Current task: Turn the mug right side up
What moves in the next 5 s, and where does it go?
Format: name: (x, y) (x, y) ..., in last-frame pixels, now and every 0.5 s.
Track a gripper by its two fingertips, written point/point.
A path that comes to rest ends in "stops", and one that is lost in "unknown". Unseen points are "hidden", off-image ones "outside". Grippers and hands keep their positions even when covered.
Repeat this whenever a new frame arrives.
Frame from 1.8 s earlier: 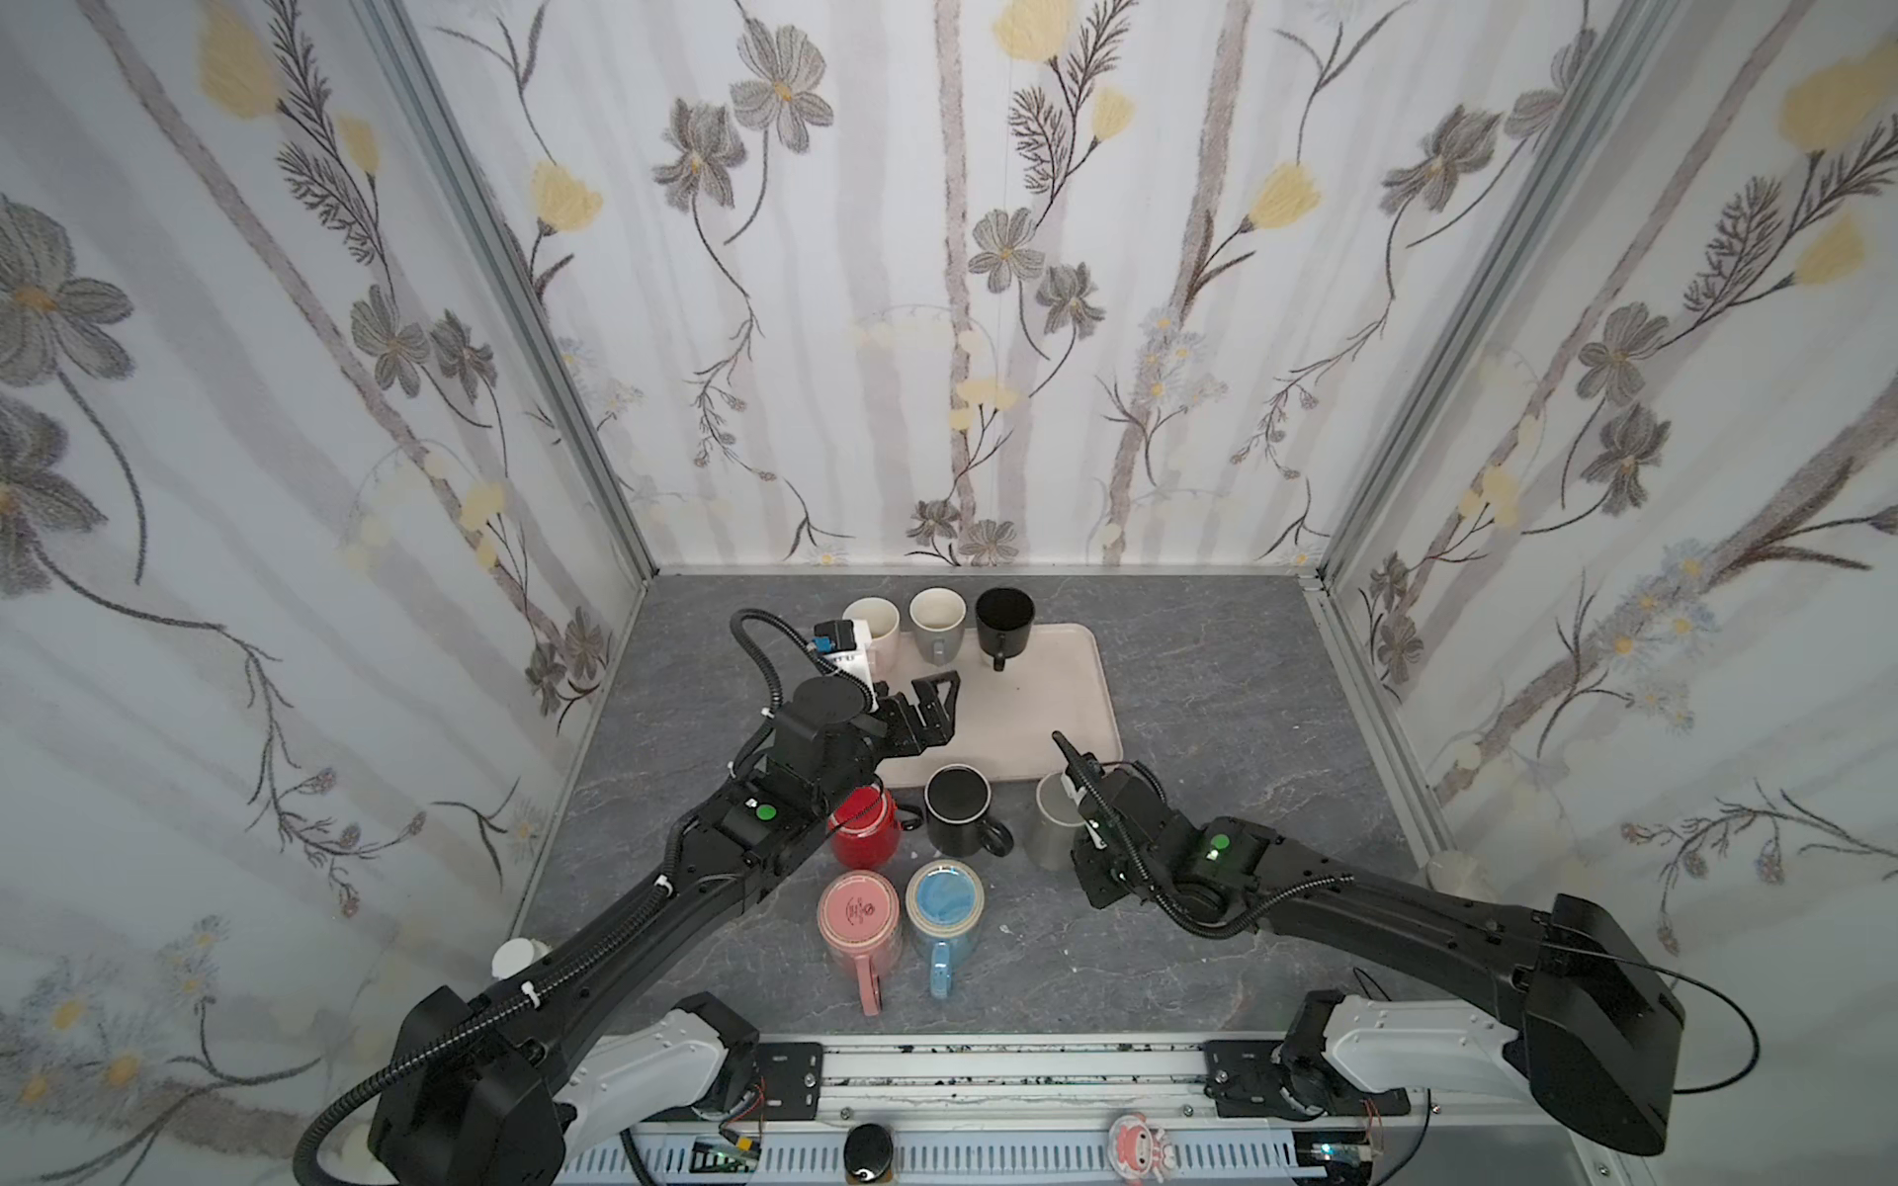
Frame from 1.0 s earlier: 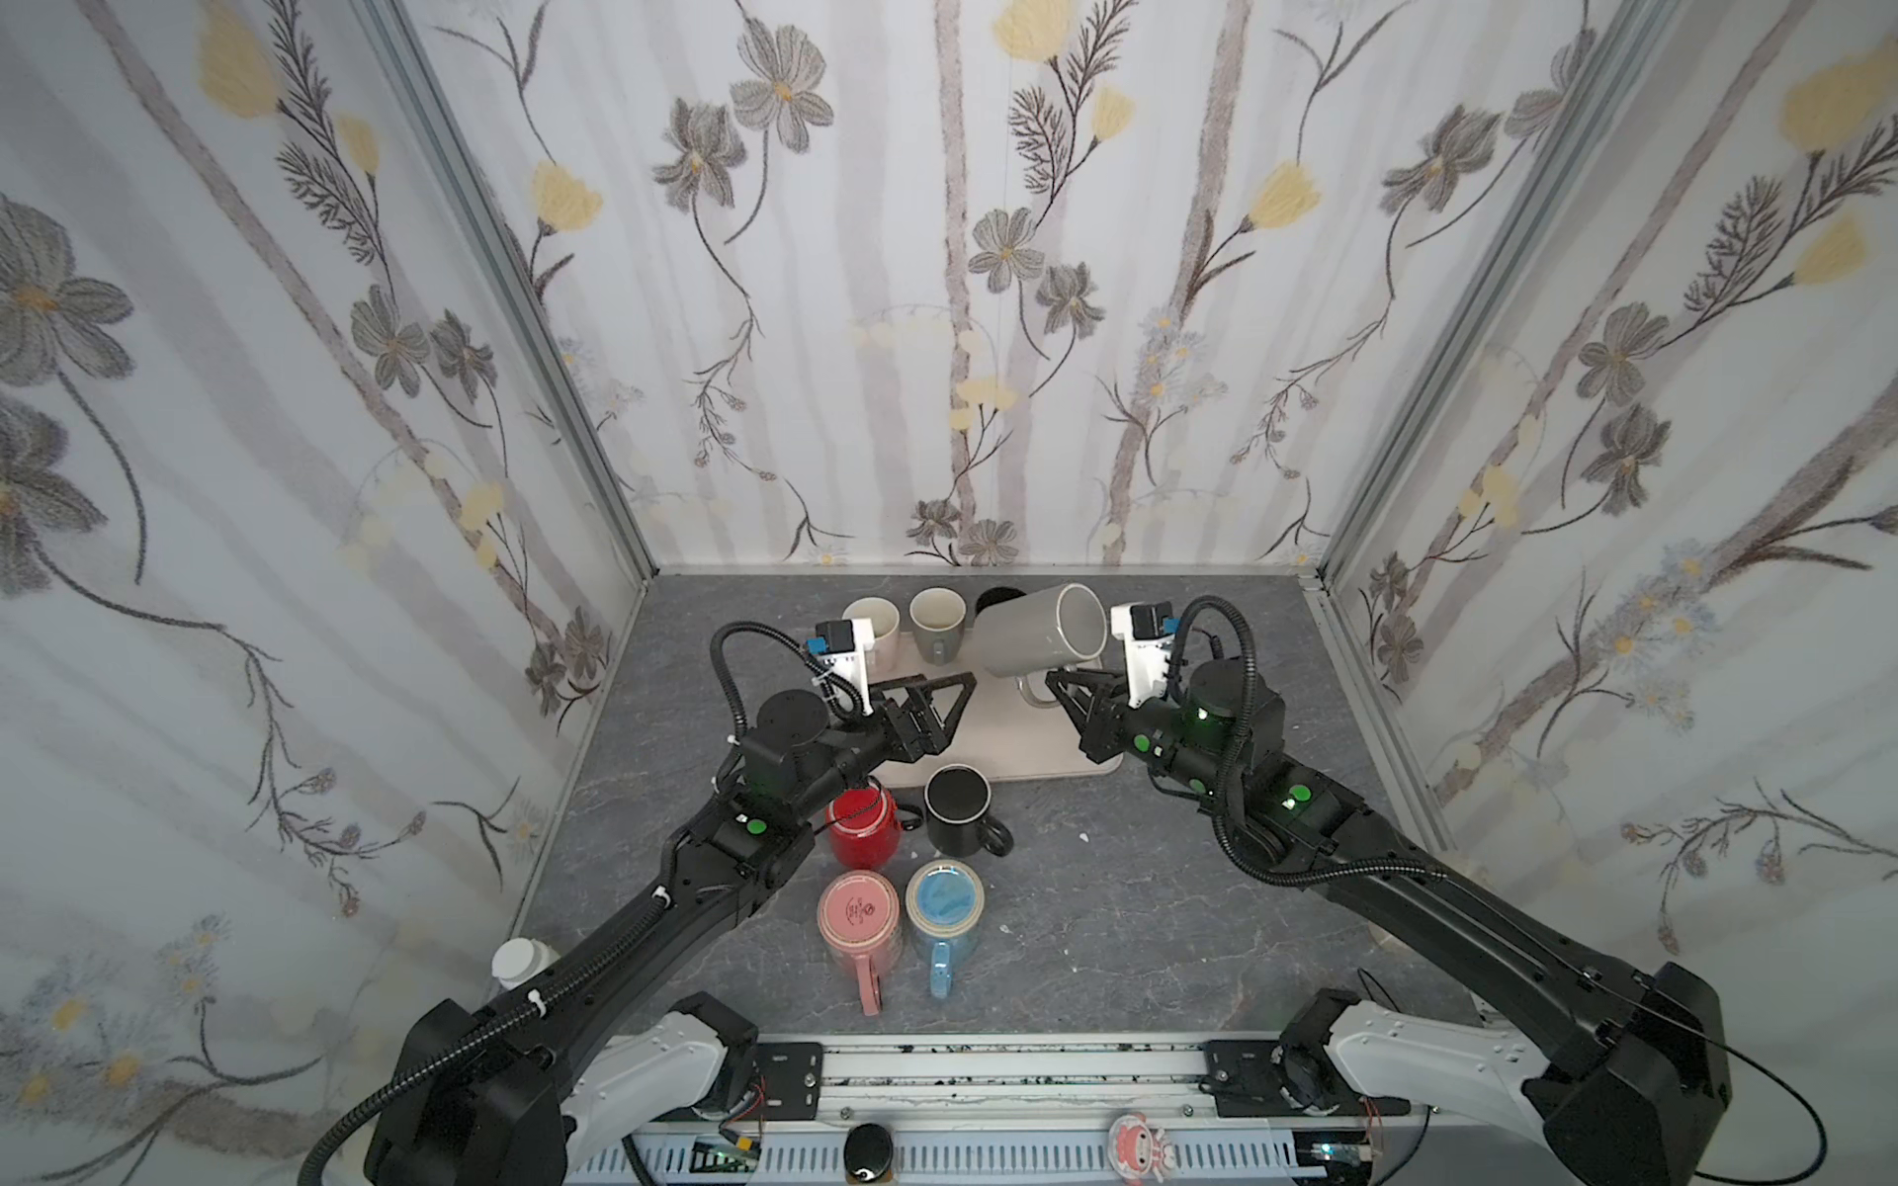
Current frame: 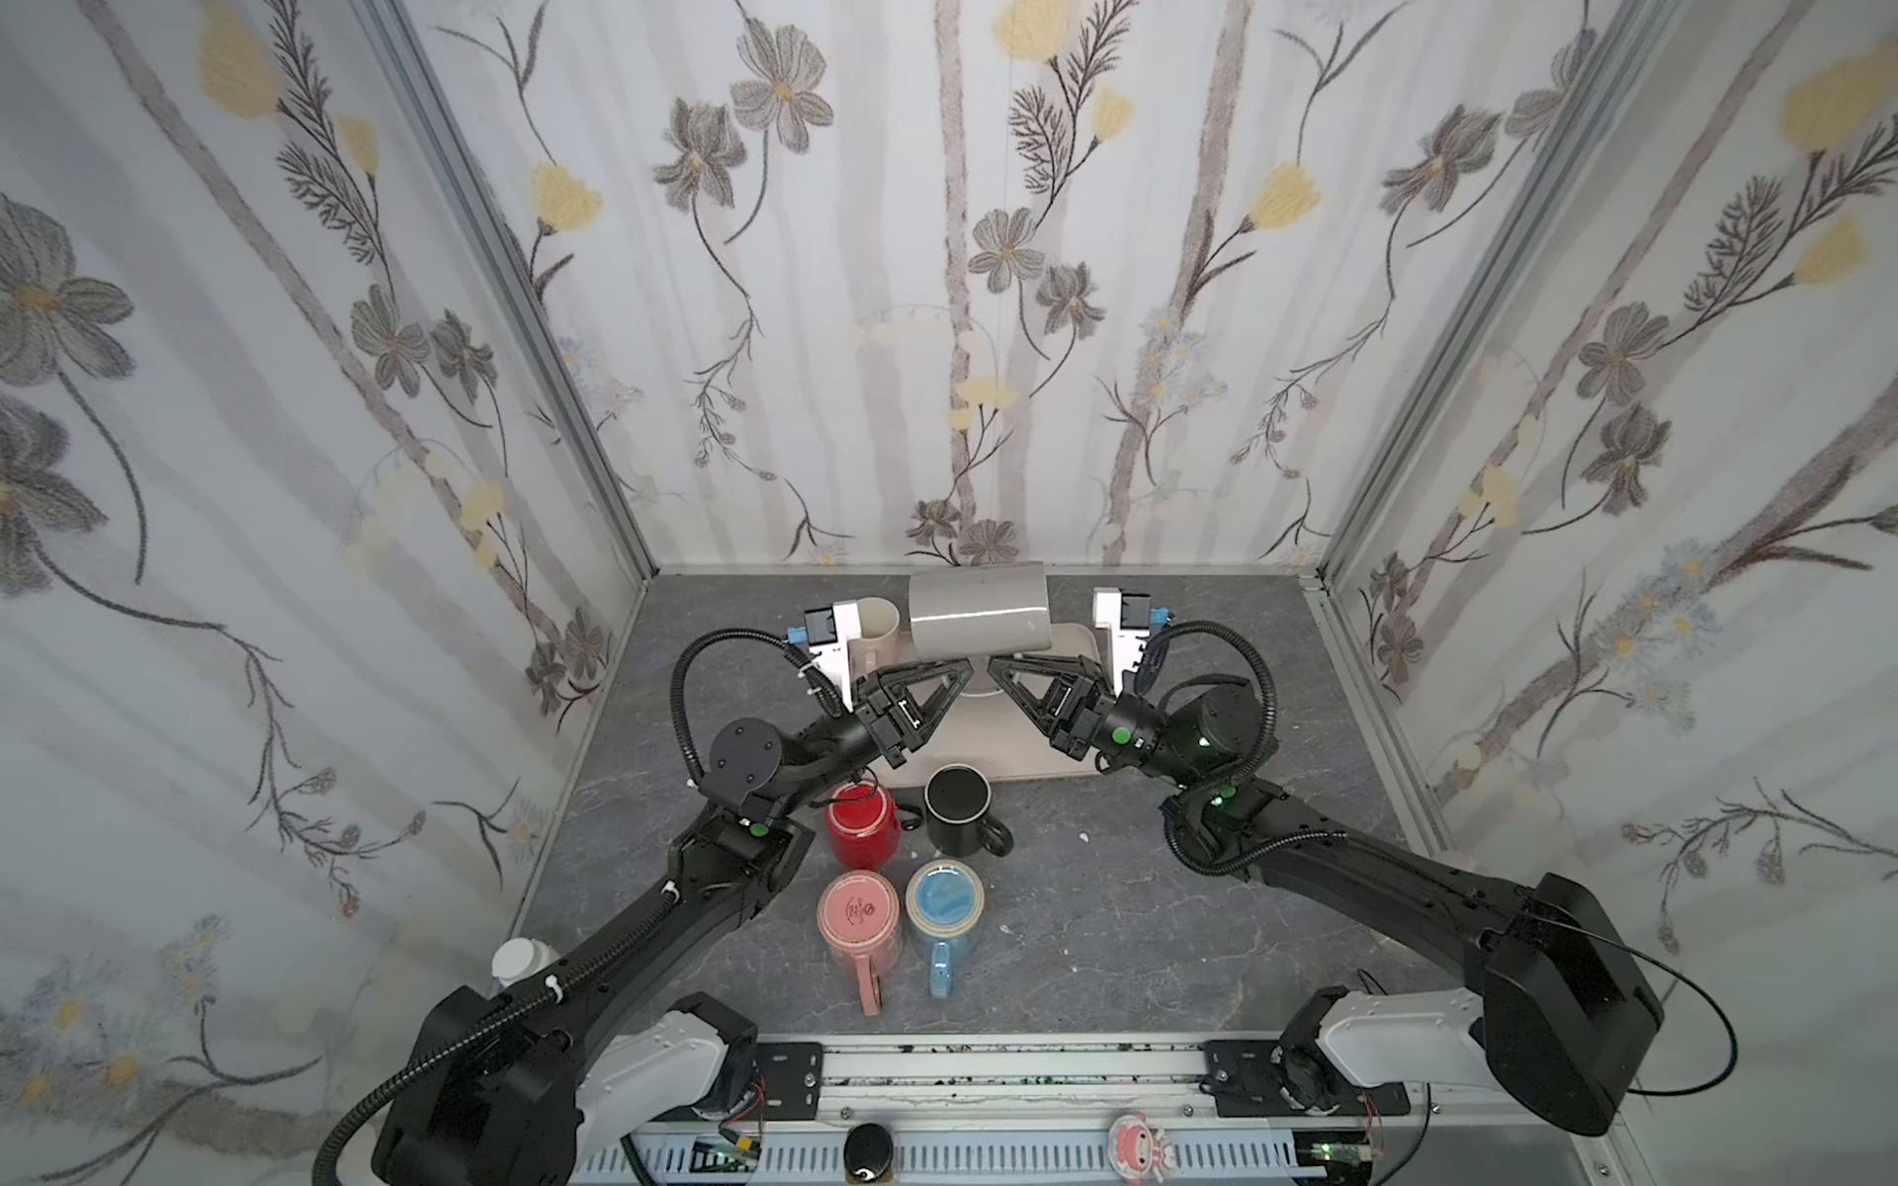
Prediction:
tall gray mug: (979, 614) (1031, 596) (1059, 587) hidden (1072, 630) stops
left gripper: (961, 661)/(970, 667) (1009, 638)/(1020, 644) (1056, 634)/(1068, 640) (1075, 650)/(1087, 655) (1069, 660)/(1082, 663) (1061, 659)/(1089, 664) (1066, 648)/(1107, 656) (960, 668)/(996, 665) (858, 690)/(890, 675) stops
right gripper: (991, 667)/(996, 655) (1091, 673)/(1118, 667) (1177, 693)/(1217, 692) (1225, 719)/(1268, 723) (1240, 729)/(1284, 735) (1237, 735)/(1284, 741) (1177, 758)/(1228, 757) (1073, 805)/(1108, 790) (983, 844)/(1002, 820) (981, 843)/(994, 829) (1008, 841)/(1017, 833)

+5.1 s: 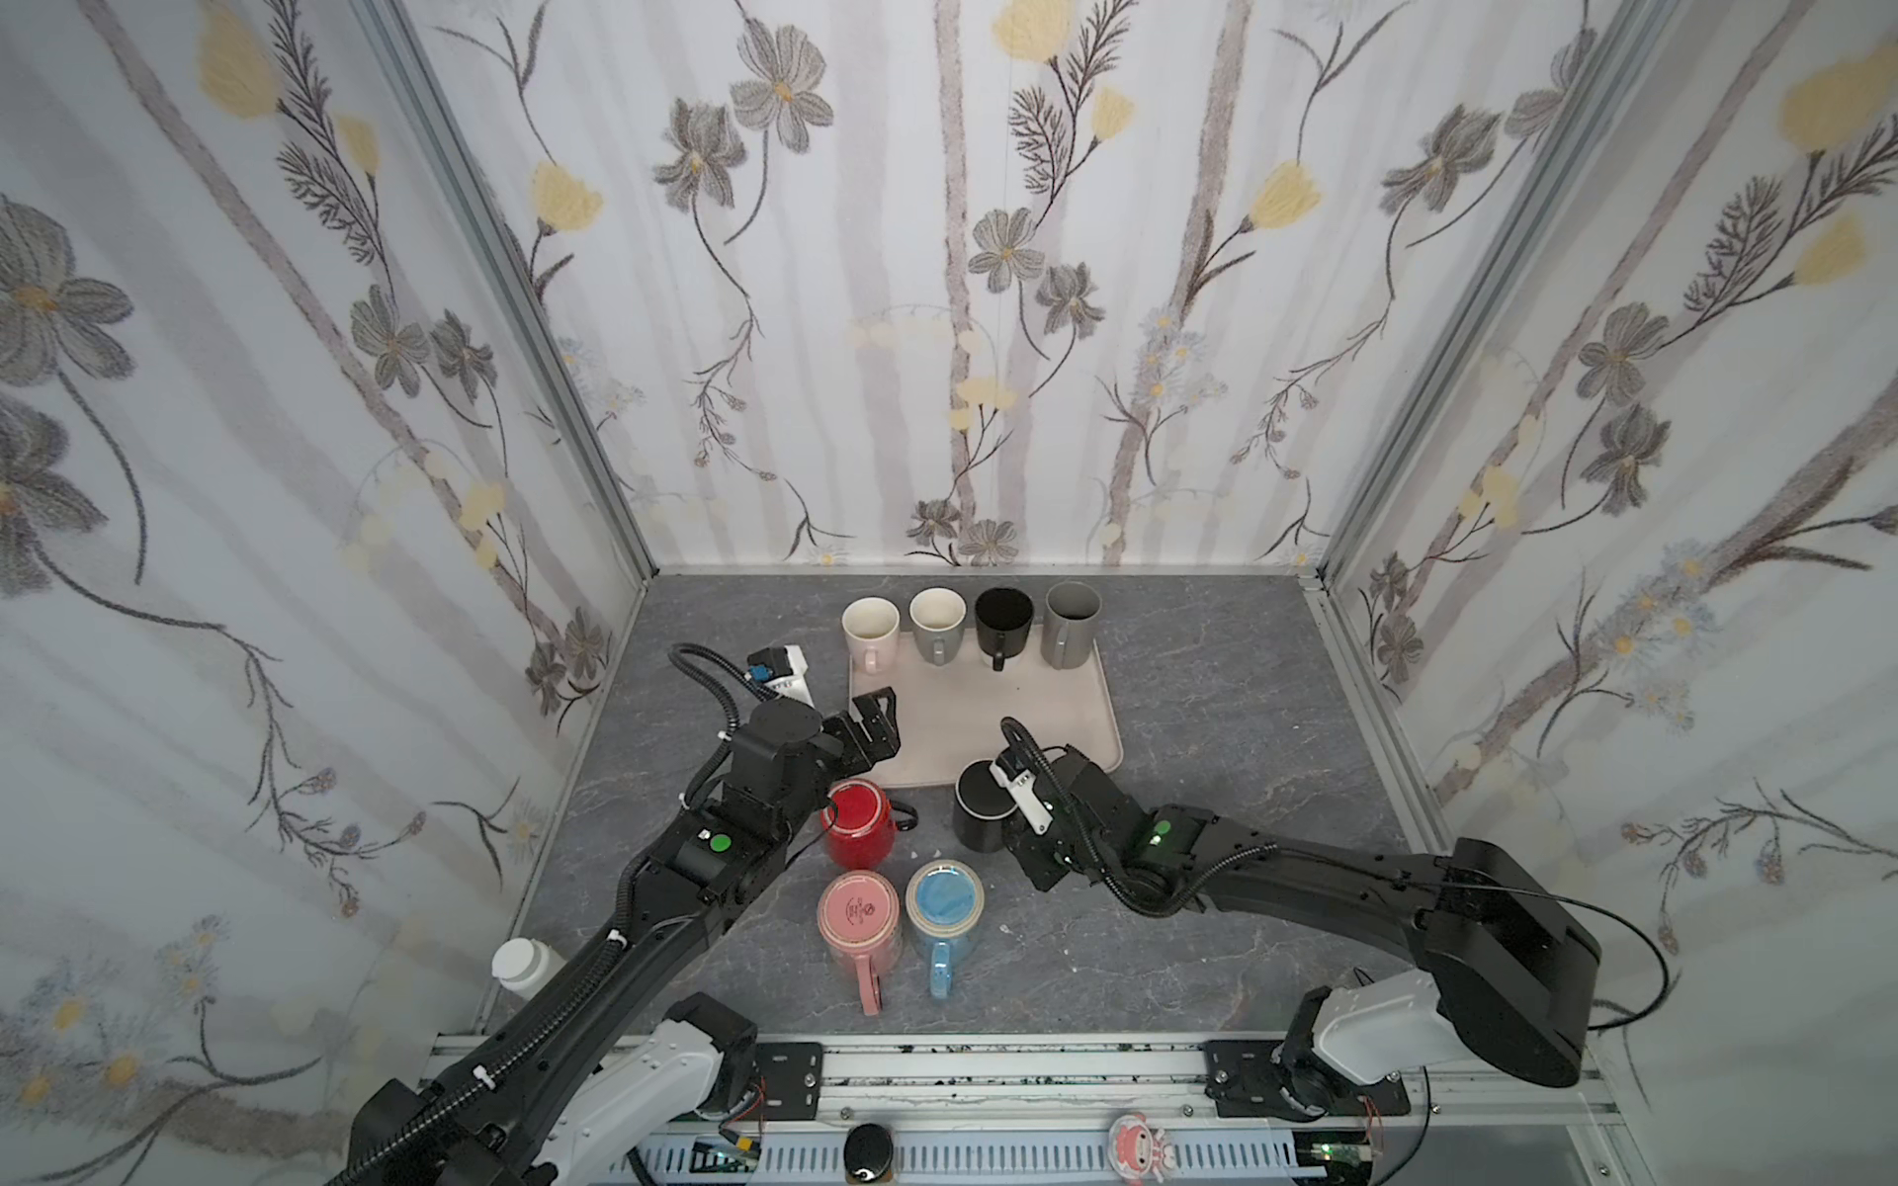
black mug with white base ring: (988, 806) (1009, 720) (1005, 632) (965, 612) (948, 615) (930, 604) (903, 648) (886, 702) (881, 716) stops
left gripper: (857, 700)/(893, 688) (885, 697)/(918, 686) (907, 687)/(939, 690) (919, 669)/(939, 684) (930, 666)/(941, 676) (913, 651)/(925, 655) (893, 687)/(906, 690) (881, 740)/(893, 743) (875, 757)/(887, 760) (869, 756)/(900, 762) (874, 717)/(915, 723)
right gripper: (1014, 839)/(1023, 830) (1021, 764)/(1030, 755) (1009, 684)/(1018, 675) (977, 667)/(985, 660) (963, 675)/(974, 663) (1011, 686)/(1031, 671) (1065, 709)/(1097, 696) (1099, 716)/(1135, 709) (1111, 715)/(1147, 709) (1109, 717)/(1145, 709) (1037, 773)/(1078, 750)

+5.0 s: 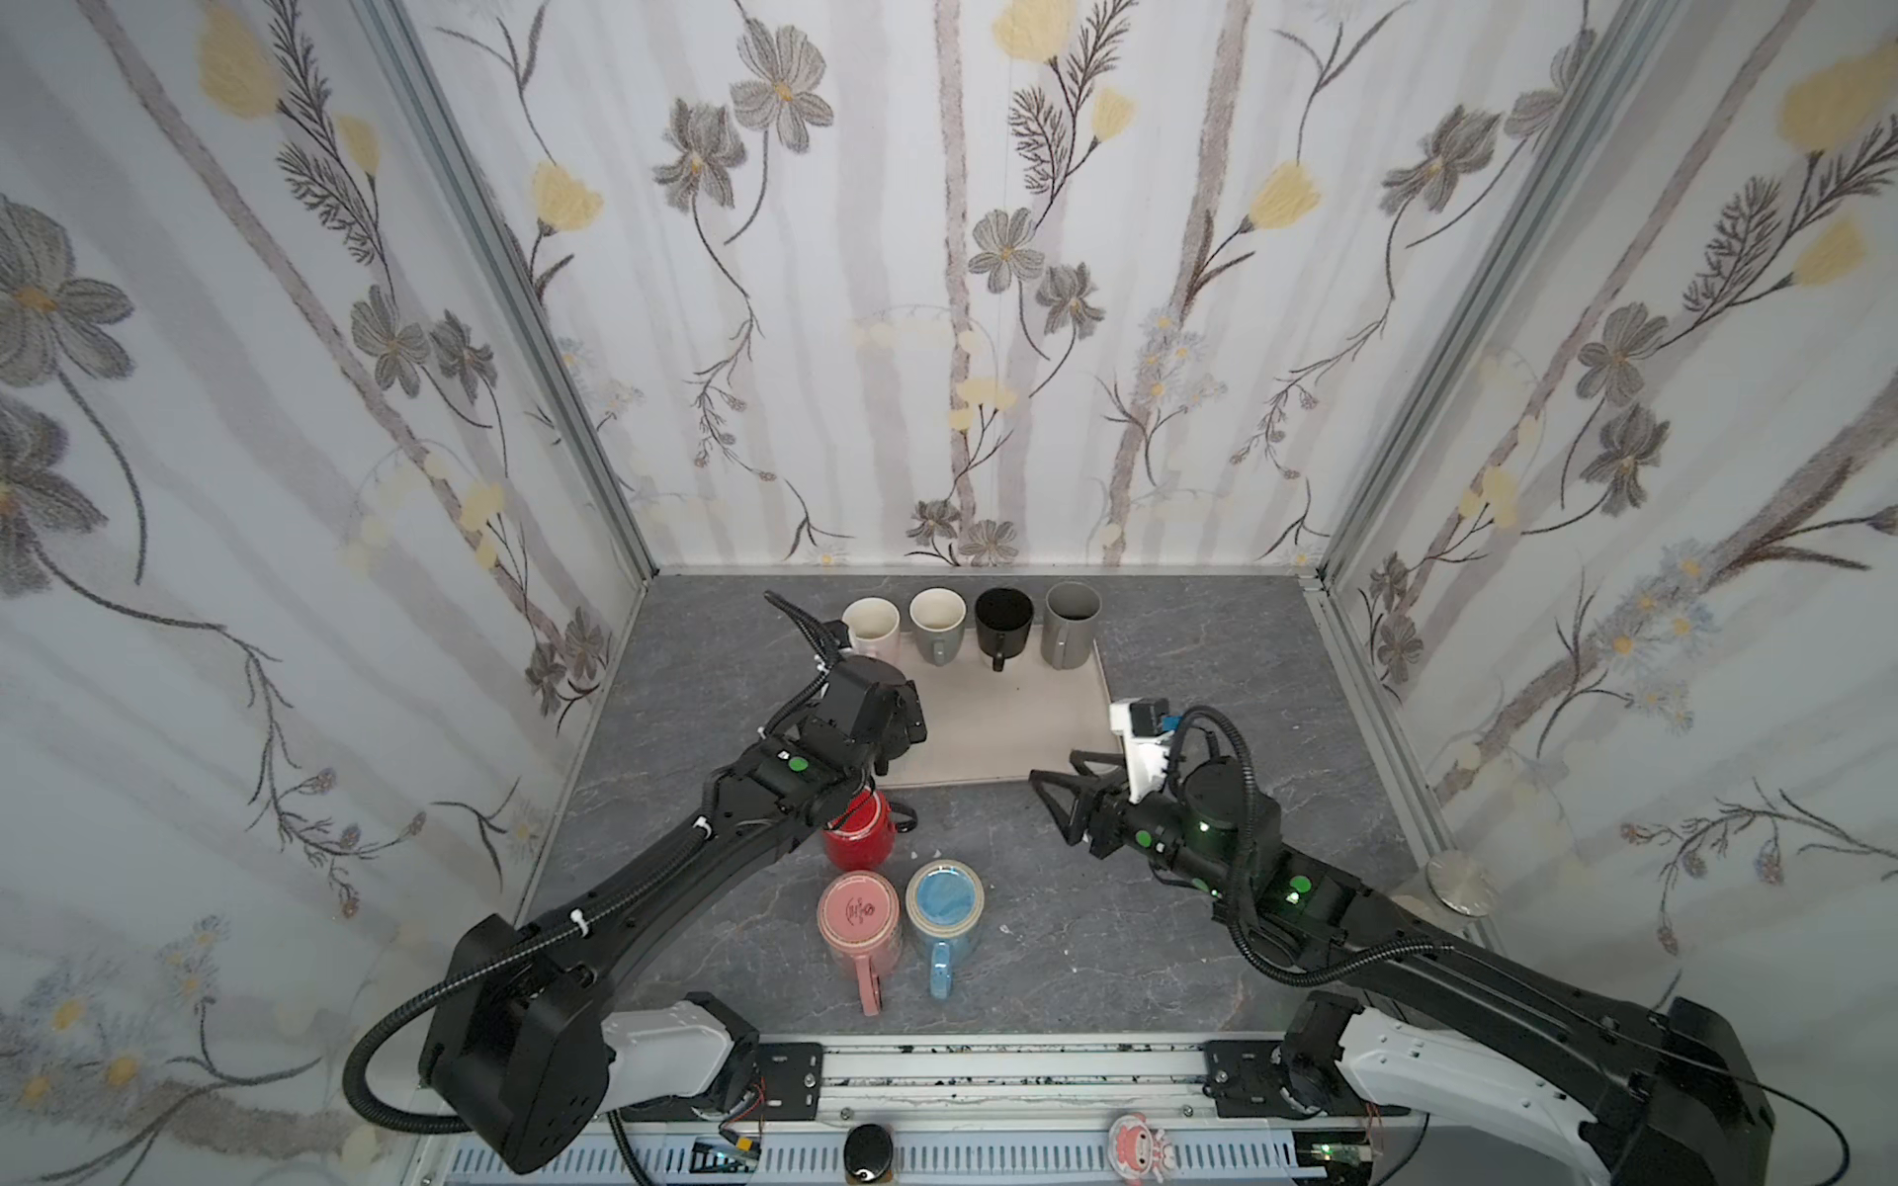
blue butterfly mug: (943, 910) (943, 910) (955, 898) (967, 886) (969, 883) (970, 881) (970, 881) (982, 881) (1005, 795) (988, 663) (957, 618)
left gripper: (875, 715)/(916, 720) (845, 685)/(878, 673) (837, 690)/(868, 680) (831, 694)/(861, 685) (832, 696)/(864, 687) (833, 697)/(866, 688) (833, 697)/(866, 688) (837, 695)/(870, 686) (851, 688)/(890, 679) (883, 677)/(915, 685) (903, 671)/(929, 686)
right gripper: (1032, 777)/(1074, 753) (925, 884)/(970, 863) (958, 918)/(987, 900) (989, 935)/(1003, 923) (995, 924)/(1008, 912) (999, 916)/(1011, 904) (999, 916)/(1011, 904) (1013, 918)/(1025, 906) (1029, 839)/(1041, 830) (1004, 712)/(1013, 705) (977, 672)/(986, 664)

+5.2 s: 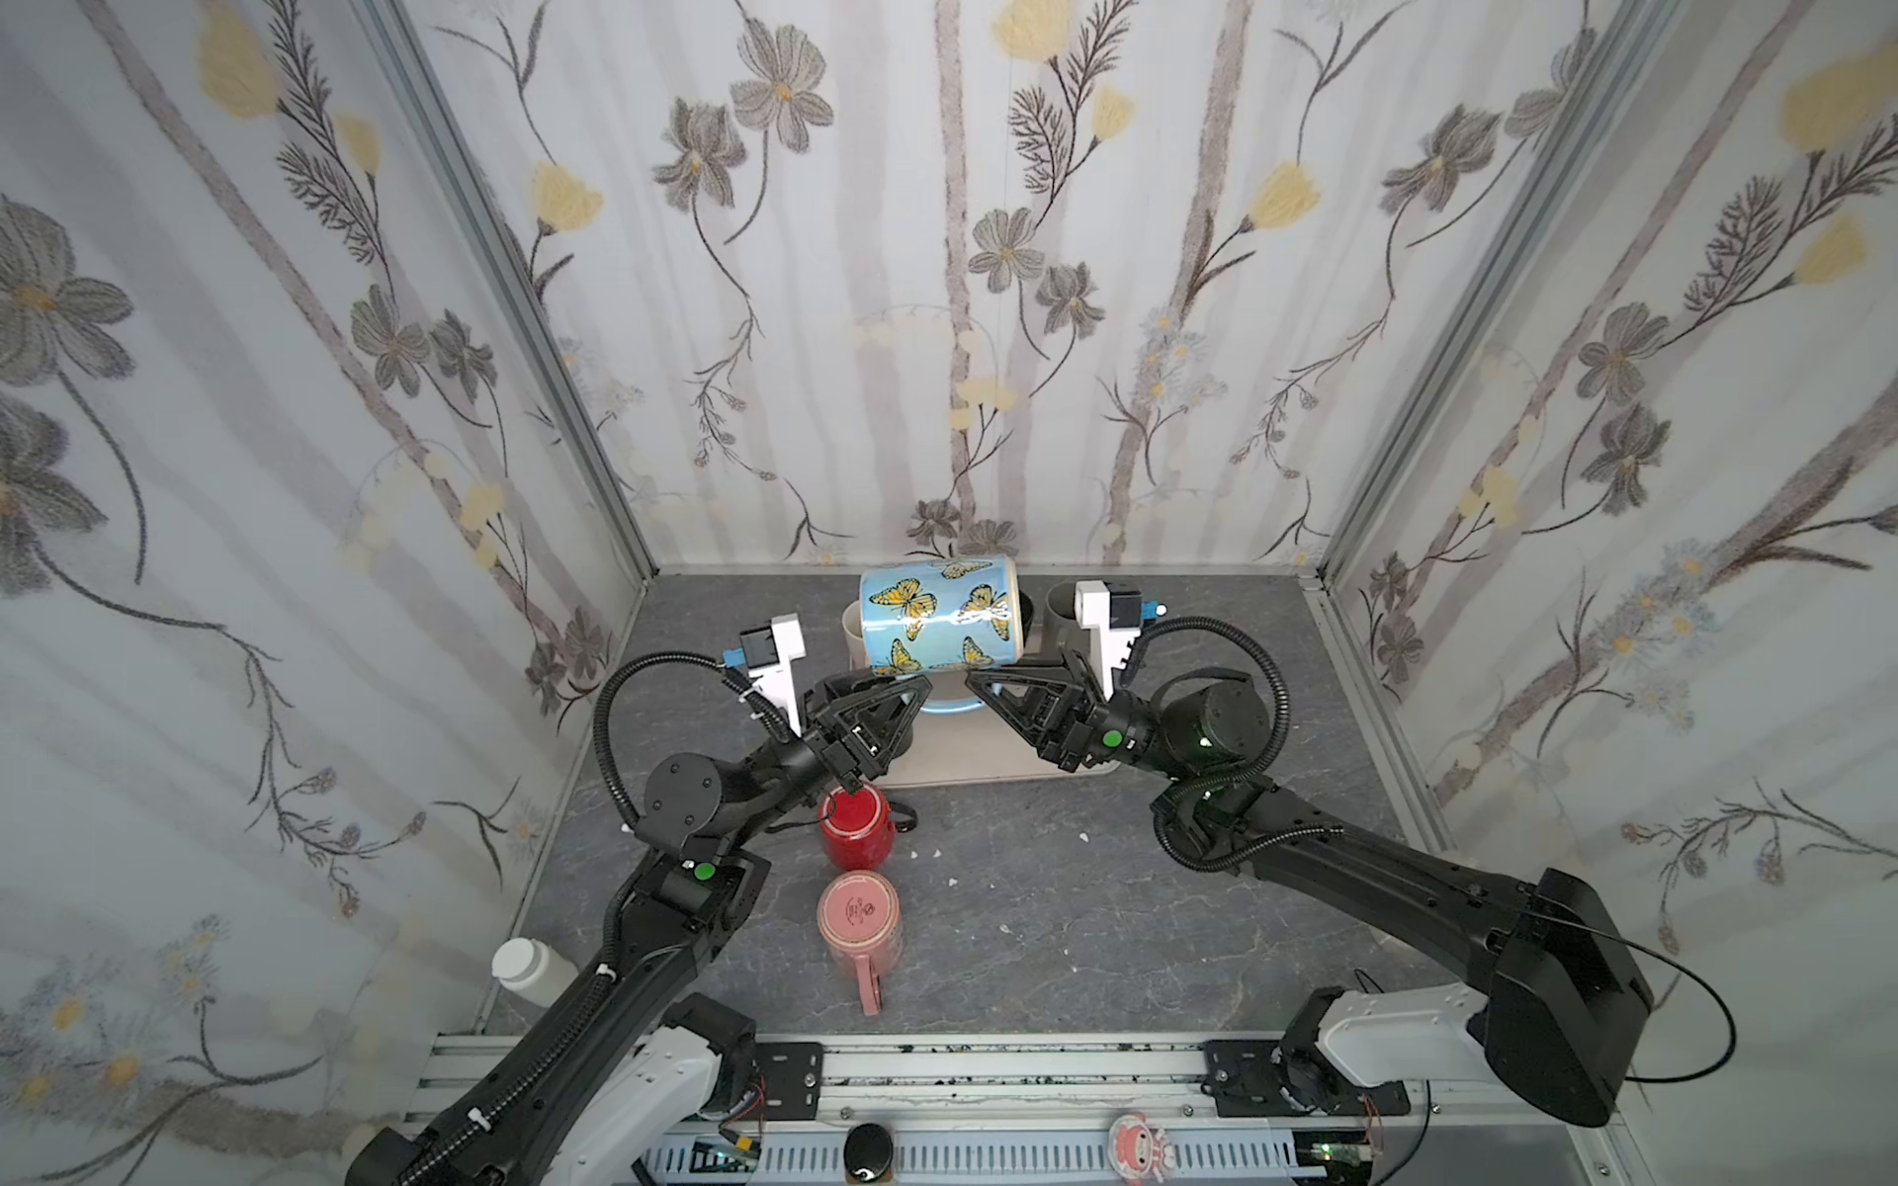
blue butterfly mug: (940, 623) (943, 614) (947, 642) (951, 669) (942, 691) (940, 707) stops
left gripper: (907, 670)/(931, 685) (919, 667)/(928, 673) (928, 688)/(938, 693) (936, 709)/(948, 712) (932, 735)/(944, 738) (934, 751)/(946, 754) (926, 751)/(959, 756) (912, 723)/(947, 722) (893, 692)/(928, 683) (854, 703)/(886, 691) (848, 706)/(881, 694)
right gripper: (967, 679)/(976, 670) (964, 673)/(976, 658) (1029, 681)/(1055, 671) (1095, 690)/(1134, 683) (1124, 693)/(1165, 690) (1135, 689)/(1179, 691) (1131, 690)/(1178, 691) (1050, 752)/(1094, 735) (954, 826)/(991, 788) (895, 856)/(919, 818) (892, 839)/(910, 813)

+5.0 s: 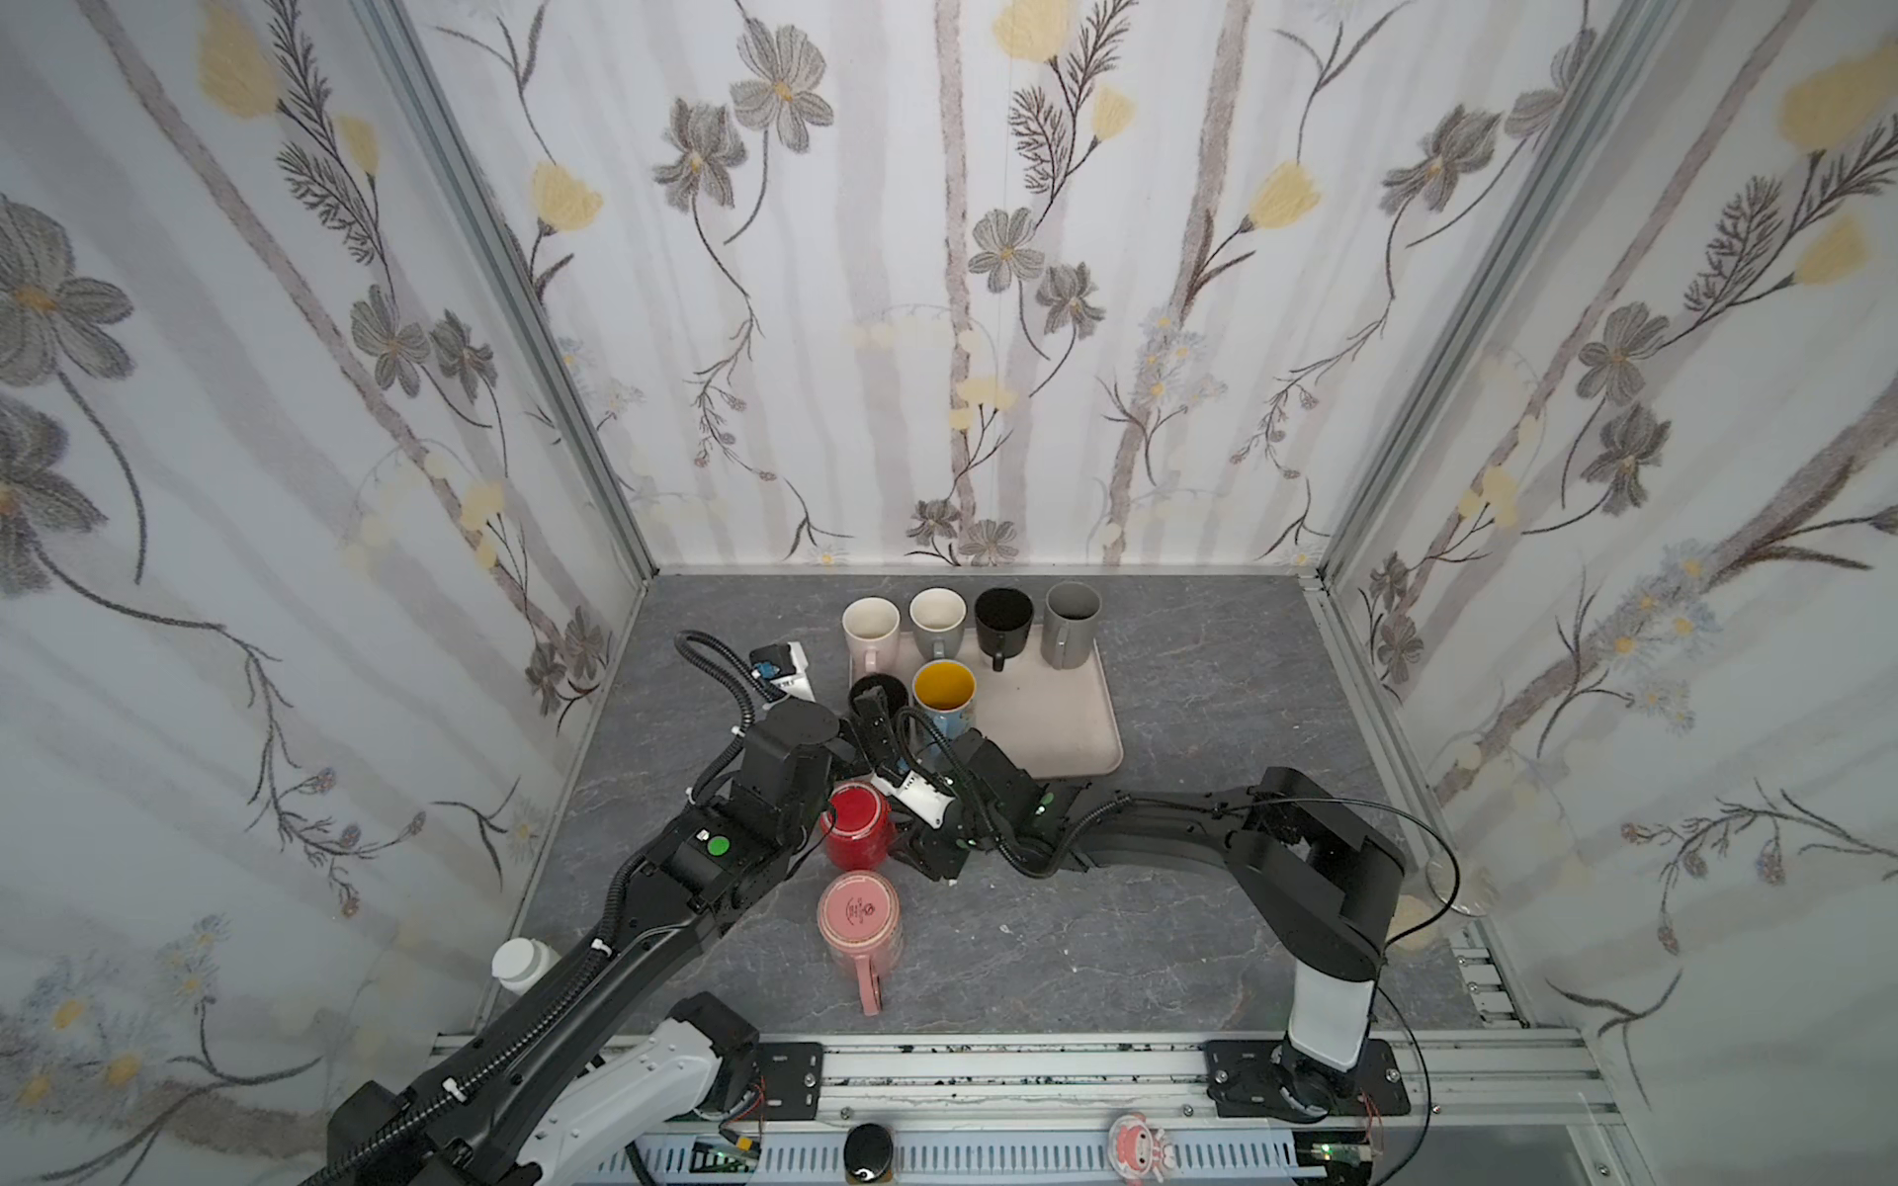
red mug: (860, 824) (855, 824) (849, 824) (854, 823) (869, 818) (925, 774) (1012, 638) (1019, 579) (997, 586) (1003, 591) (1026, 588)
left gripper: (848, 706)/(881, 694) (850, 706)/(882, 694) (851, 706)/(883, 694) (851, 706)/(884, 695) (851, 702)/(885, 691) (861, 681)/(899, 668) (908, 665)/(942, 660) (949, 657)/(976, 667) (970, 655)/(989, 665) (984, 651)/(996, 657) (1005, 642)/(1017, 648)
right gripper: (893, 839)/(910, 812) (889, 834)/(902, 814) (885, 828)/(894, 815) (890, 827)/(899, 815) (905, 827)/(913, 815) (957, 802)/(966, 791) (1028, 686)/(1036, 678) (1029, 639)/(1038, 630) (1009, 645)/(1018, 636) (1014, 656)/(1025, 645) (1035, 666)/(1052, 649)

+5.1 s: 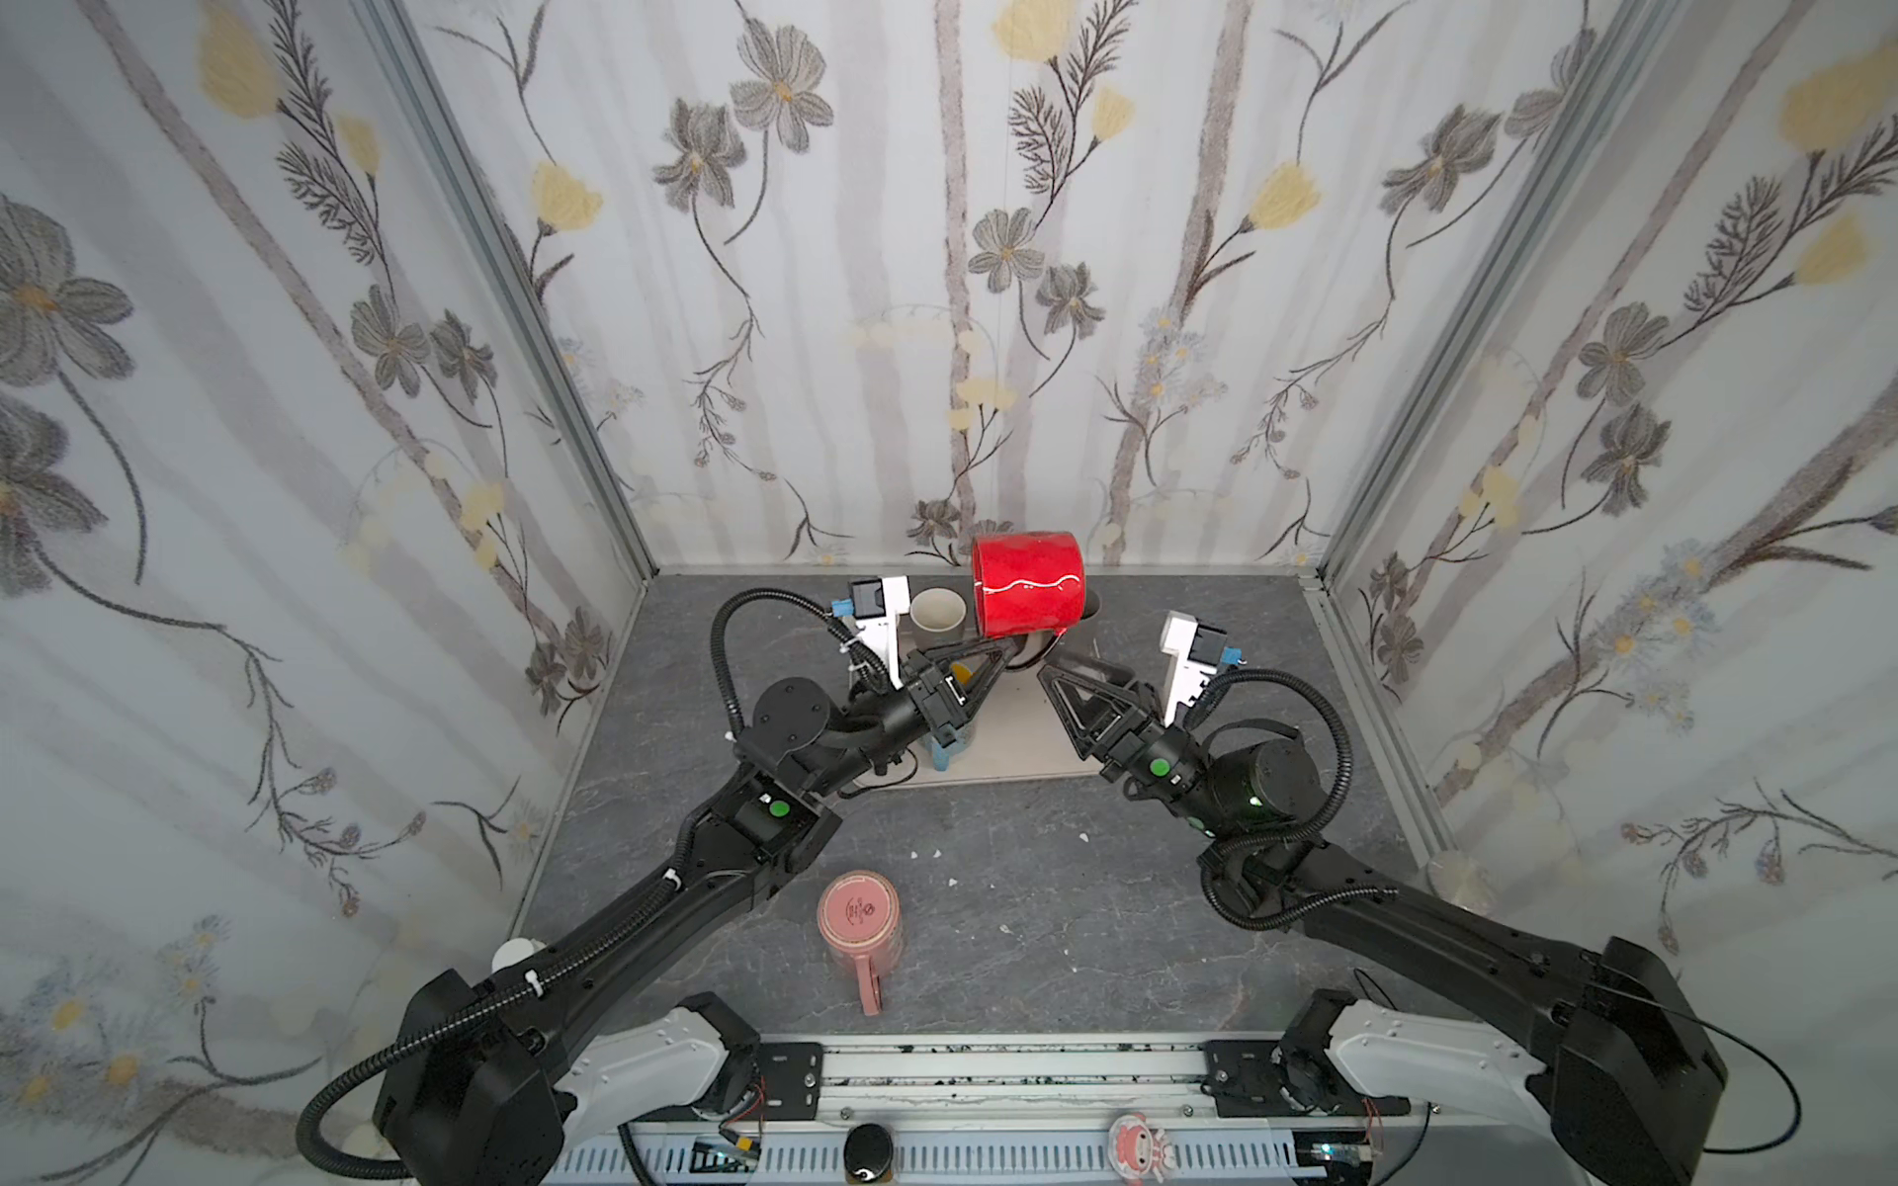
red mug: (1029, 587) (1065, 651) (1028, 697) (1019, 717) stops
tall pink mug: (860, 925) (860, 925) (860, 925) (860, 925) (860, 925) (860, 925) (860, 925) (860, 925) (862, 921) (873, 895) (883, 893)
left gripper: (1008, 640)/(1020, 646) (1042, 691)/(1054, 696) (1013, 738)/(1025, 741) (1002, 751)/(1020, 755) (996, 749)/(1029, 755) (990, 730)/(1028, 734) (935, 679)/(971, 669) (845, 681)/(878, 662) (828, 691)/(858, 670) stops
right gripper: (1038, 667)/(1056, 649) (1144, 684)/(1184, 683) (1177, 695)/(1218, 698) (1186, 697)/(1231, 701) (1189, 698)/(1236, 704) (1159, 718)/(1211, 720) (1003, 838)/(1050, 812) (885, 967)/(928, 947) (862, 983)/(892, 971) (896, 950)/(908, 938) (918, 938)/(930, 926)

